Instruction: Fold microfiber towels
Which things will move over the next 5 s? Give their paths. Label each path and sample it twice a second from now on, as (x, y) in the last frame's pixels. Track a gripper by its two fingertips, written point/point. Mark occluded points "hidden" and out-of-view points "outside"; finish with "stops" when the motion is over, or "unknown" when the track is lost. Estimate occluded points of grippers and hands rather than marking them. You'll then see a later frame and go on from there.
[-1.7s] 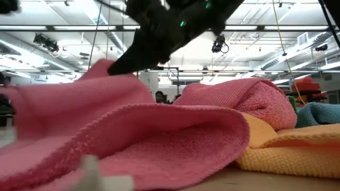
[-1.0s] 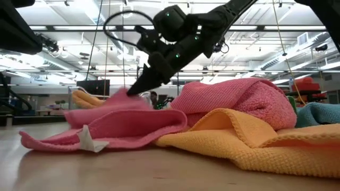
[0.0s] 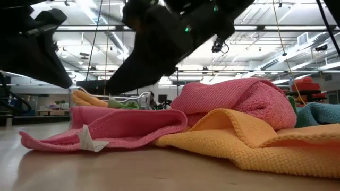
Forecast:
pink towel with white tag: (109, 129) (118, 138) (127, 147) (130, 151) (130, 151) (125, 151) (109, 153) (101, 154) (91, 150) (73, 142) (66, 140)
bunched pink towel: (235, 106) (239, 104) (243, 102) (244, 101) (244, 101) (244, 101) (243, 102) stops
robot's left gripper: (70, 85)/(70, 86) (63, 95)/(61, 96) (66, 104)/(63, 107) (39, 106)/(27, 112) (55, 118)/(29, 137) (42, 126)/(19, 140) outside (20, 95)/(4, 100) (4, 132)/outside outside outside
robot's right gripper: (106, 91)/(110, 94) (121, 146)/(112, 142) (150, 45)/(127, 67) (154, 52)/(139, 68) (166, 47)/(145, 60) (154, 115)/(133, 106) (177, 66)/(155, 72) (187, 33)/(161, 50) (182, 38)/(158, 53) (143, 43)/(135, 54) (110, 88)/(110, 88)

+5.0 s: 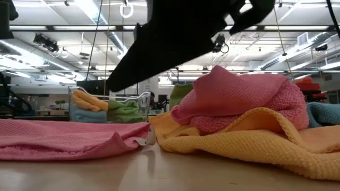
pink towel with white tag: (66, 140) (66, 140) (66, 139) (66, 138) (66, 138) (66, 138) (66, 138) (67, 138) (69, 136) (71, 134) (73, 126)
robot's right gripper: (110, 88)/(110, 88) (73, 143)/(75, 126) (104, 143)/(97, 122) (98, 122)/(94, 106) (98, 146)/(94, 135) (105, 117)/(104, 114) (119, 97)/(115, 94) (107, 137)/(97, 120) (100, 138)/(94, 125) (81, 112)/(81, 112) (81, 77)/(81, 77)

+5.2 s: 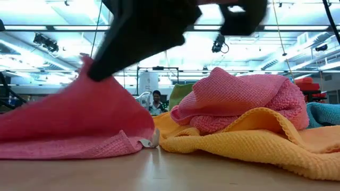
pink towel with white tag: (74, 122) (74, 141) (74, 141) (74, 143) (72, 145) stops
robot's right gripper: (94, 77)/(94, 77) (125, 110)/(125, 110) (131, 118)/(128, 117) (130, 118)/(128, 116) (142, 124)/(133, 120) (138, 123)/(127, 118) (136, 122)/(125, 116) (141, 124)/(129, 119) (138, 124)/(129, 120) (144, 126)/(134, 122) (145, 127)/(134, 122)

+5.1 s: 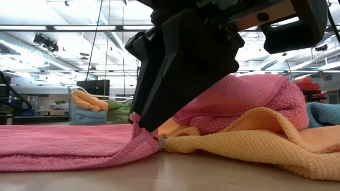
robot's right gripper: (145, 127)/(134, 122) (140, 122)/(129, 117) (139, 146)/(128, 137) (129, 126)/(125, 123) (148, 109)/(143, 108) (147, 105)/(139, 102) (137, 126)/(123, 116) (130, 124)/(127, 122) (129, 74)/(129, 74) (153, 115)/(152, 115) (153, 130)/(151, 129)

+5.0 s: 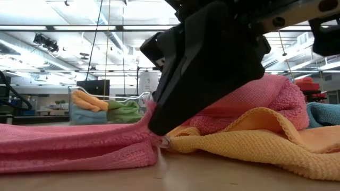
pink towel with white tag: (72, 147) (72, 148) (72, 148) (72, 148) (72, 148) (68, 145) (56, 133) stops
robot's left gripper: outside outside outside (20, 99)/(8, 104) (61, 127)/(10, 136) (73, 142)/(37, 149) (70, 115)/(62, 124) (34, 105)/(4, 110) outside outside outside
robot's right gripper: (153, 130)/(151, 129) (163, 133)/(142, 127) (168, 60)/(152, 70) (178, 59)/(159, 67) (275, 91)/(235, 92) (286, 88)/(243, 90) (321, 81)/(262, 83) (315, 83)/(260, 80) (269, 77)/(228, 76) (274, 74)/(230, 74) (273, 72)/(228, 72)

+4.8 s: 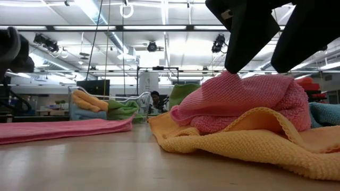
pink towel with white tag: (53, 131) (56, 134) (59, 136) (59, 136) (59, 136) (58, 136) (57, 134) (56, 131) (54, 128) (55, 125) (61, 122)
robot's left gripper: outside (7, 139)/outside (65, 87)/(36, 91) (59, 105)/(1, 124) (49, 141)/outside (36, 152)/(25, 158) (30, 135)/(29, 136) (35, 112)/(34, 112) outside (41, 82)/(40, 82) (75, 110)/(75, 111)
robot's right gripper: (273, 72)/(228, 72) (273, 72)/(228, 72) (273, 72)/(228, 72) (271, 69)/(227, 70) (269, 66)/(225, 68) (268, 66)/(224, 68) (171, 22)/(154, 27) (115, 66)/(116, 62) (93, 32)/(98, 35) (117, 93)/(119, 83) (191, 63)/(174, 57)

